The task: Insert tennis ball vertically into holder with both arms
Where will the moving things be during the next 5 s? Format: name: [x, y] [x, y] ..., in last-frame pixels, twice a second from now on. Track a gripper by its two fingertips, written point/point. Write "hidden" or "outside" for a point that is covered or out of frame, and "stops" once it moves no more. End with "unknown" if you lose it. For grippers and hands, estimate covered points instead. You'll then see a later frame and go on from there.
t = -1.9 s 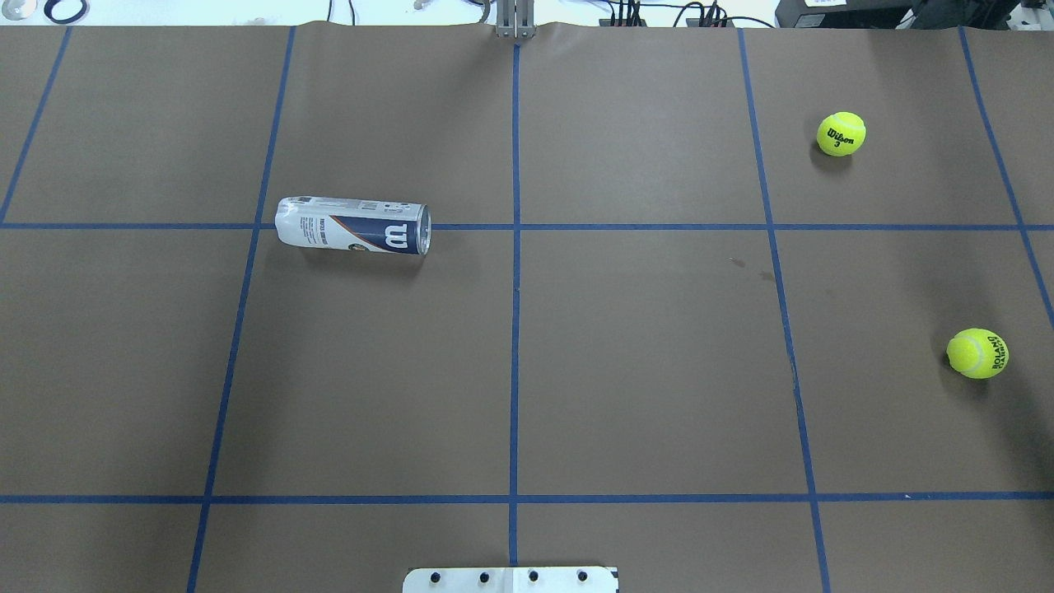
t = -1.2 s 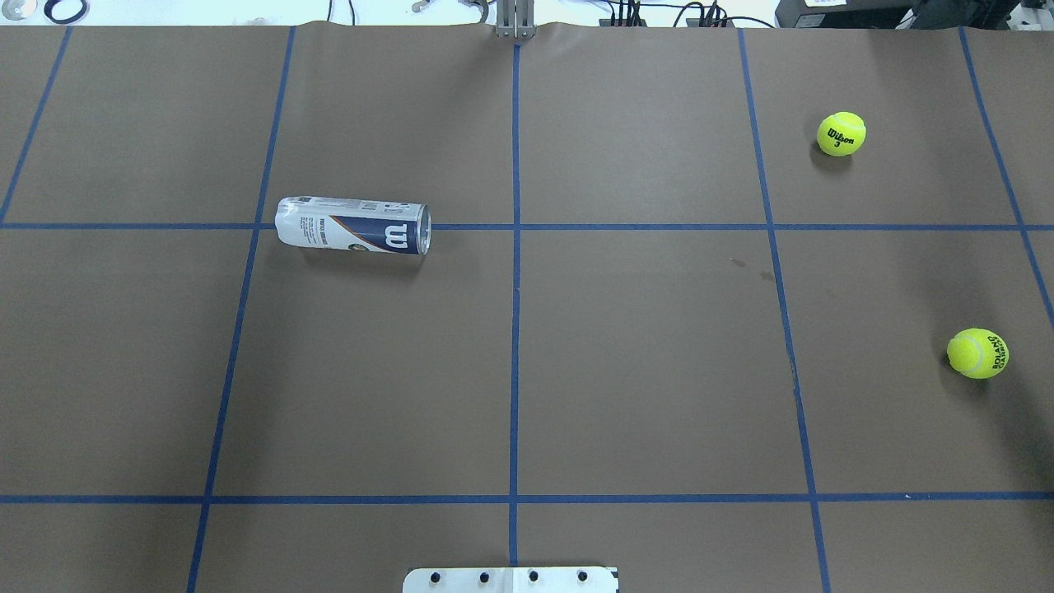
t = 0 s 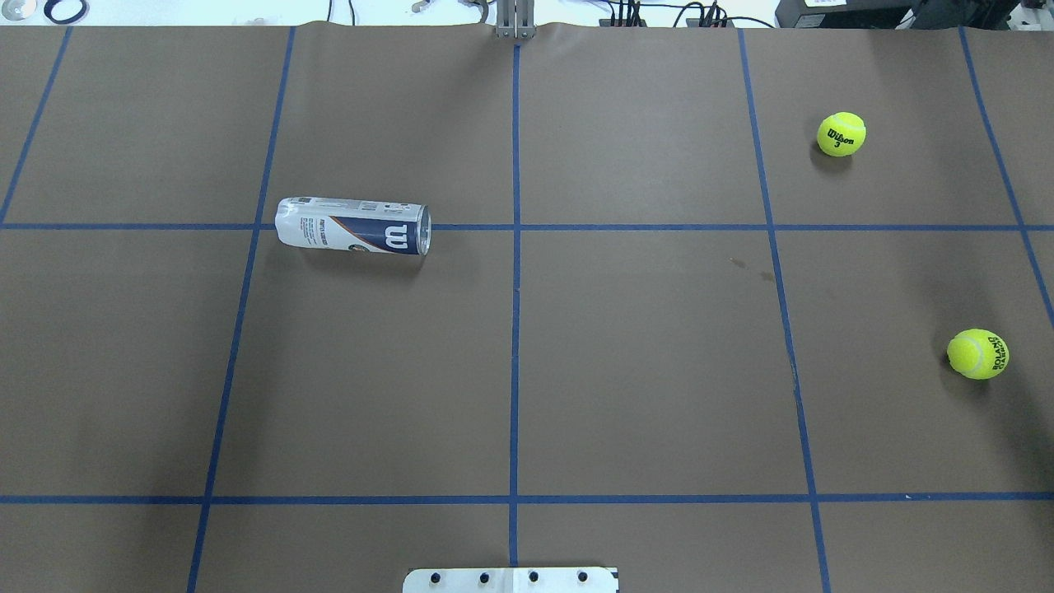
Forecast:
robot's left gripper: outside outside [53, 186]/[74, 221] [224, 198]/[234, 236] [349, 187]/[360, 236] [393, 177]/[400, 231] [405, 177]/[405, 236] [410, 192]/[407, 251] [411, 195]/[408, 253] [416, 201]/[413, 259] [419, 203]/[415, 259]

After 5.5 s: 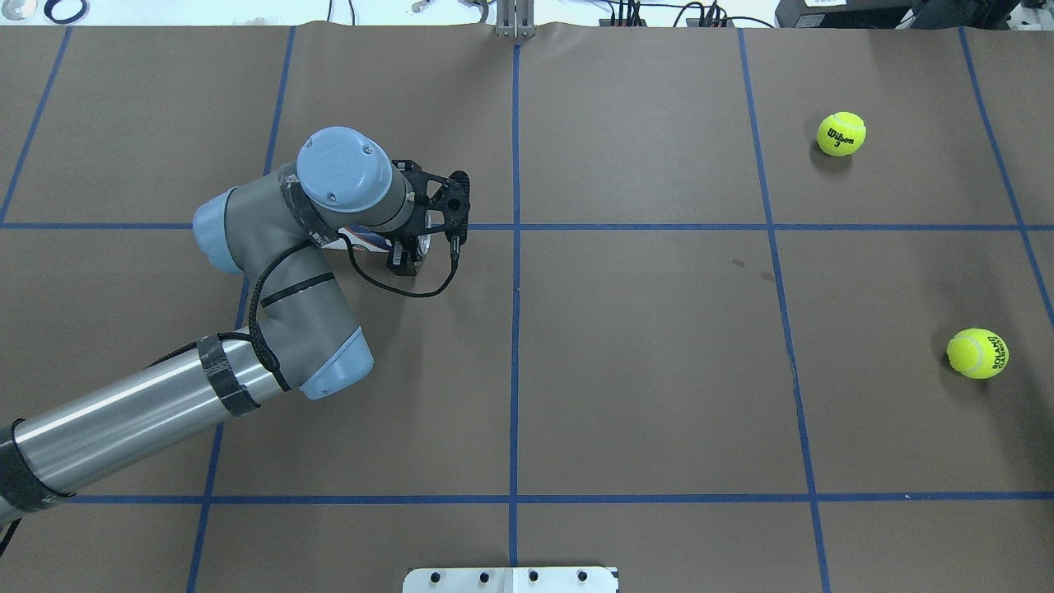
clear tennis ball can: [354, 226] [367, 217] [400, 179] [438, 141] [467, 159] [495, 178] [518, 211] [526, 234] stops
robot's left gripper: [420, 203]/[416, 257] [430, 203]/[427, 250] [461, 141]/[467, 195] [464, 70]/[496, 124] [463, 60]/[505, 108] [479, 111]/[521, 153] [496, 154]/[539, 192] [504, 180]/[546, 218] stops
robot's right gripper: outside outside outside outside outside [1043, 260]/outside [996, 259]/[1052, 248] [980, 273]/[1038, 260] [966, 322]/[1021, 305] [966, 347]/[1021, 330] [960, 355]/[1015, 336]

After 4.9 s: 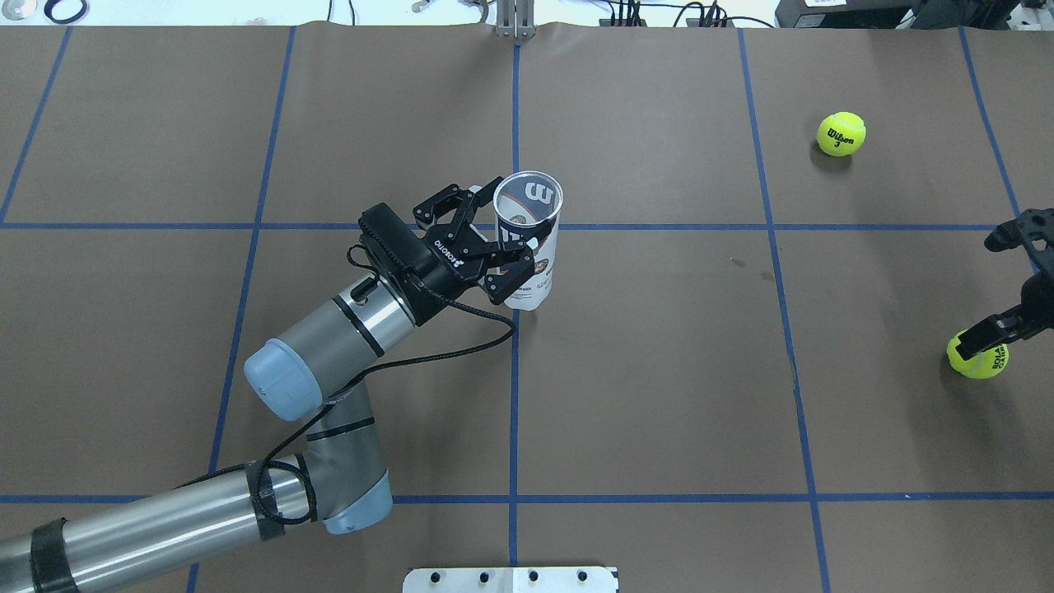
clear tennis ball can: [527, 241] [527, 248] [527, 256] [525, 258] [521, 255] [522, 255] [527, 270] [525, 277] [523, 280] stops
yellow Roland Garros tennis ball: [977, 352] [977, 352] [977, 352] [975, 352] [970, 352] [960, 345] [948, 335] [897, 310] [800, 290] [705, 271] [636, 258]
robot's left gripper: [506, 185]/[547, 223] [508, 192]/[549, 230] [508, 203]/[548, 241] [507, 210]/[546, 248] [494, 203]/[534, 241] [498, 205]/[539, 245] [504, 222]/[544, 261] [502, 229]/[542, 268] [500, 233]/[541, 274] [493, 238]/[536, 280] [493, 240]/[536, 283]
robot's right gripper: [962, 354]/[1016, 335] [955, 360]/[1009, 339] [950, 361]/[1000, 342] [952, 360]/[989, 346] [949, 357]/[986, 343] [939, 350]/[976, 336] [925, 338]/[962, 325] [877, 310]/[915, 301] [794, 278]/[833, 277] [683, 264]/[726, 271] [603, 245]/[649, 261]

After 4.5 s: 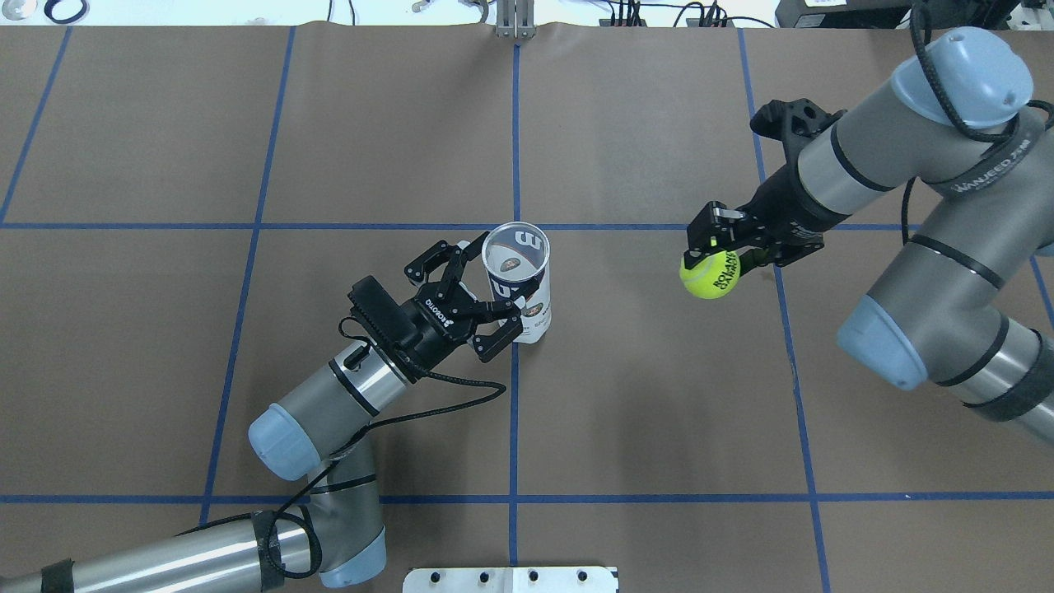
yellow Roland Garros tennis ball: [710, 272] [641, 259] [573, 246] [556, 247] [540, 249] [525, 250] [522, 249] [520, 259] [520, 285] [520, 311] [520, 318]
robot's right gripper: [691, 265]/[733, 272] [608, 247]/[654, 262] [547, 232]/[596, 251] [508, 232]/[559, 249] [503, 236]/[553, 253] [500, 239]/[551, 256] [494, 236]/[544, 252] [493, 234]/[556, 255] [490, 232]/[562, 256] [503, 236]/[575, 260] [528, 224]/[599, 250]

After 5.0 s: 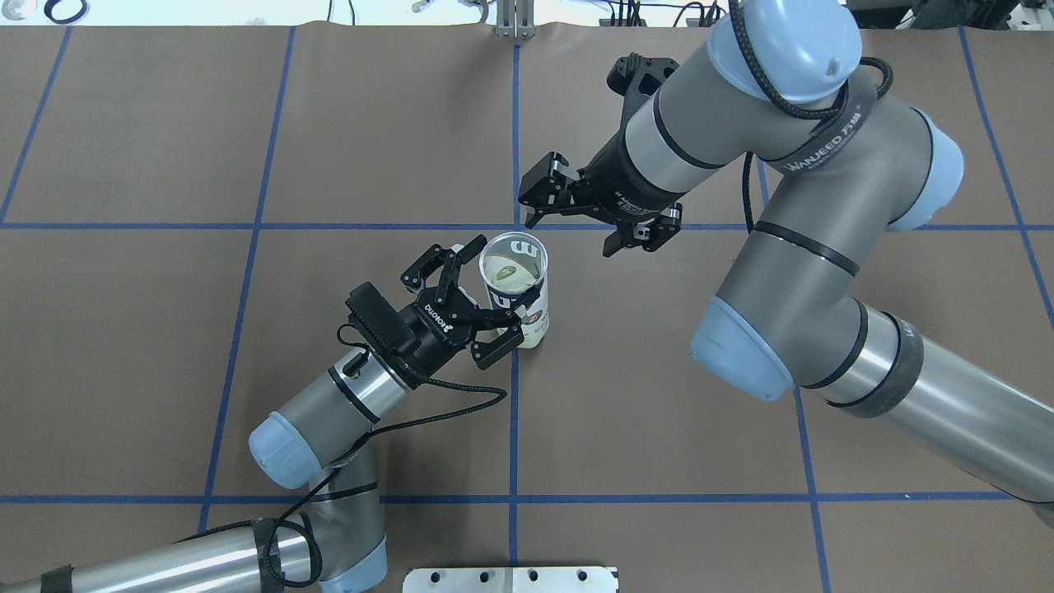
yellow Wilson tennis ball: hidden hidden [842, 133] [842, 133] [842, 133] [842, 133] [842, 133] [841, 133] [839, 132] [836, 127] [822, 115]
robot's left gripper: [489, 241]/[536, 287] [490, 251]/[540, 298] [494, 256]/[544, 304] stops
robot's right gripper: [530, 224]/[601, 249] [575, 200]/[643, 228] [723, 132]/[787, 153] [802, 111]/[865, 122] [826, 109]/[885, 115] [817, 121]/[874, 125] [811, 136]/[867, 139] [818, 141]/[860, 143] [817, 139]/[857, 141] [814, 136]/[854, 137] [801, 121]/[842, 124]

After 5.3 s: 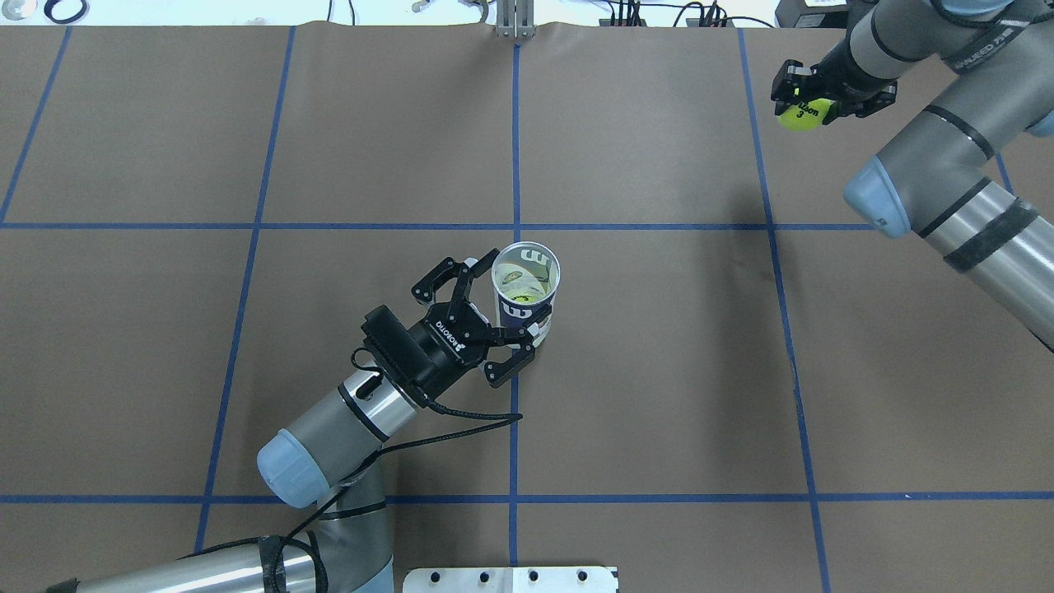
yellow Wilson tennis ball: [802, 107] [678, 172] [576, 243] [555, 261] [544, 264] [534, 269] [524, 275] [524, 290] stops
robot's left gripper: [501, 255]/[549, 304] [501, 255]/[548, 304] [502, 254]/[550, 303] [503, 254]/[550, 303] [502, 254]/[549, 304] [501, 255]/[548, 304] [499, 254]/[547, 303] [500, 254]/[547, 303] [491, 245]/[542, 297] [405, 219]/[462, 272] [240, 153]/[312, 178]
robot's right gripper: [776, 112]/[818, 120] [660, 156]/[708, 178] [550, 234]/[601, 257] [522, 258]/[574, 280] [515, 261]/[566, 281] [505, 257]/[556, 277] [497, 263]/[553, 284] [488, 261]/[562, 289] [511, 229]/[584, 259] [586, 188]/[654, 219] [695, 175]/[761, 192]

